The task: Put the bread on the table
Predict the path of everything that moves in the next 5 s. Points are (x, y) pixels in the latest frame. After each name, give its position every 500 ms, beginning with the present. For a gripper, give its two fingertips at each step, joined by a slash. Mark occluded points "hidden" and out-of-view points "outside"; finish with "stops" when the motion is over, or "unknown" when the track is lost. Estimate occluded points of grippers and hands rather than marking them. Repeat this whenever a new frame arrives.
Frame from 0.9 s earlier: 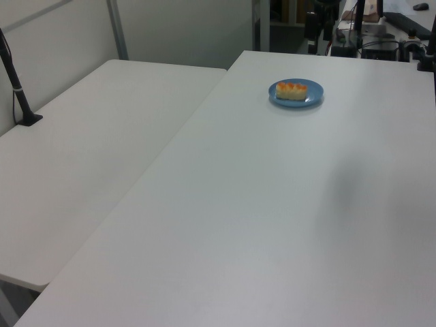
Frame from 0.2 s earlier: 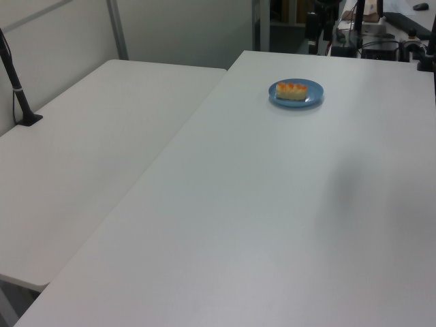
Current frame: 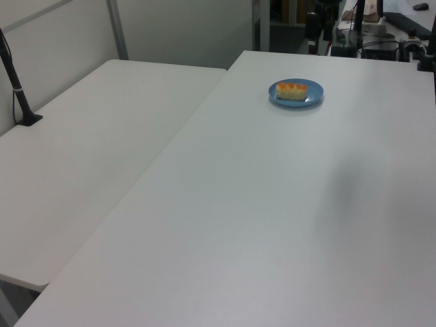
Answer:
golden bread roll: (292, 91) (292, 91) (292, 91) (292, 91) (292, 91) (291, 91) (289, 83) (276, 94) (264, 119) (264, 129) (264, 129)
gripper: (327, 41)/(313, 54) (325, 43)/(315, 55) (318, 37)/(308, 49) (308, 57)/(298, 69) (301, 77)/(291, 89) (295, 87)/(287, 97) (291, 83)/(286, 89) (275, 86)/(271, 92) (265, 118)/(259, 126) (266, 107)/(256, 121) (294, 67)/(283, 82)

